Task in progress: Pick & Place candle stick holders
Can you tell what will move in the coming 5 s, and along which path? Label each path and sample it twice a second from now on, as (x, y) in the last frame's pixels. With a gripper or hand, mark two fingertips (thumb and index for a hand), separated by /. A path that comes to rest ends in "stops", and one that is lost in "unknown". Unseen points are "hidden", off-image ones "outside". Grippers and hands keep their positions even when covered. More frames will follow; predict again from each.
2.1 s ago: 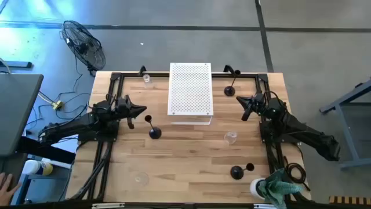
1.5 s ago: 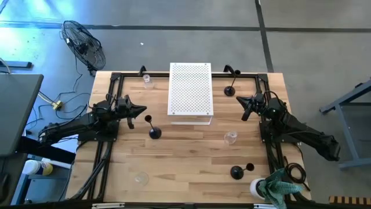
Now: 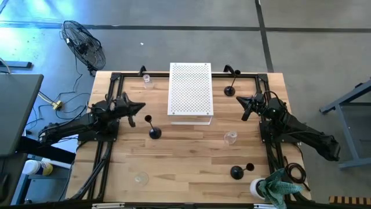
clear glass candlestick holder: (230, 138) (230, 138) (230, 138) (230, 138) (230, 138) (230, 138) (230, 138) hidden hidden hidden (223, 141)
robot's right gripper: (236, 98)/(236, 98) (236, 98)/(236, 98) (238, 95)/(238, 95) (239, 92)/(239, 92) (238, 96)/(238, 96) (229, 113)/(229, 113) (233, 132)/(237, 127) (231, 137)/(237, 129) (230, 137)/(235, 130) (230, 138)/(233, 133) (219, 142)/(222, 136)

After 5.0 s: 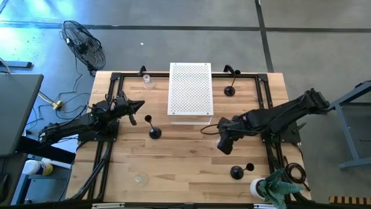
clear glass candlestick holder: (223, 141) (194, 121) (187, 93) stops
robot's left gripper: (145, 102)/(145, 102) (145, 102)/(145, 102) (145, 102)/(145, 102) (145, 102)/(145, 102) (145, 102)/(145, 102) (146, 104)/(146, 104) (139, 95)/(139, 95) (163, 90)/(163, 90) (182, 84)/(184, 90) (187, 81)/(190, 93) (189, 82)/(192, 93)
robot's right gripper: (219, 142)/(222, 136) (196, 115)/(199, 108) (184, 97)/(185, 91) (189, 95)/(190, 88) (184, 94)/(185, 84) (192, 84)/(193, 81) (199, 97)/(199, 96) (210, 101)/(210, 101) stops

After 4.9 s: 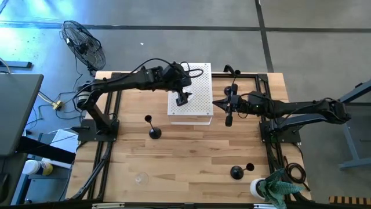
clear glass candlestick holder: (187, 92) (187, 92) (184, 85) (179, 72) (179, 67) stops
human hand: outside outside outside (153, 202)/(151, 196) (151, 195)/(150, 188) (150, 196)/(148, 189) (143, 200)/(143, 193) outside outside outside outside
robot's left gripper: (189, 81)/(192, 93) (190, 85)/(191, 92) (187, 78)/(189, 85) (179, 59)/(182, 65) (179, 58)/(182, 64) (179, 57)/(183, 64) (177, 56)/(182, 64) (171, 63)/(174, 71) (190, 87)/(190, 88) (192, 112)/(192, 112) (170, 139)/(170, 139)
robot's right gripper: (212, 102)/(212, 102) (212, 102)/(212, 102) (212, 102)/(212, 102) (212, 101)/(212, 101) (213, 101)/(213, 101) (213, 101)/(213, 101) (213, 101)/(213, 101) (212, 102)/(212, 102) (209, 103)/(209, 103) (210, 102)/(210, 102) (223, 107)/(223, 107)

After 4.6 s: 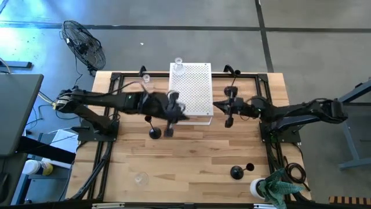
robot's left gripper: (189, 119)/(189, 119) (164, 142)/(164, 142) (142, 160)/(142, 160) (144, 173)/(144, 179) (139, 173)/(142, 184) (139, 172)/(143, 183) (138, 174)/(140, 185) (138, 176)/(139, 183) (139, 174)/(142, 184) (139, 175)/(141, 182) (144, 171)/(145, 178)
robot's right gripper: (214, 103)/(214, 103) (223, 108)/(223, 108) stops

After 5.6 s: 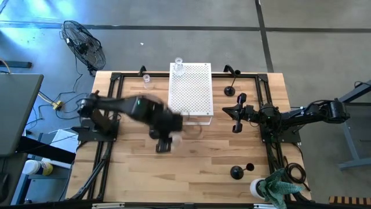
clear glass candlestick holder: (174, 139) (177, 87) (180, 80) (181, 81) (182, 82) (182, 82) (180, 82) stops
robot's left gripper: (173, 134)/(173, 141) (174, 84)/(176, 89) (175, 75)/(178, 80) (176, 74)/(179, 79) (177, 74)/(179, 79) (178, 74)/(180, 79) (176, 74)/(178, 80) (178, 74)/(180, 80) (178, 76)/(181, 81) (178, 74)/(181, 82) (173, 68)/(177, 76)

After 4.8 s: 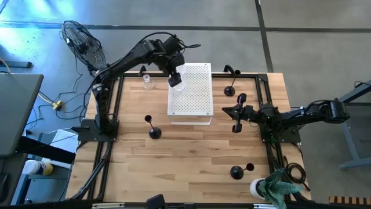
robot's left gripper: (176, 71)/(180, 80) (166, 66)/(169, 73) (164, 77)/(164, 77) (161, 75)/(162, 75) (147, 73)/(148, 73) (147, 71)/(151, 74) (141, 70)/(149, 74) (142, 72)/(150, 77) (143, 76)/(150, 81) (145, 77)/(150, 80) (143, 73)/(147, 76)

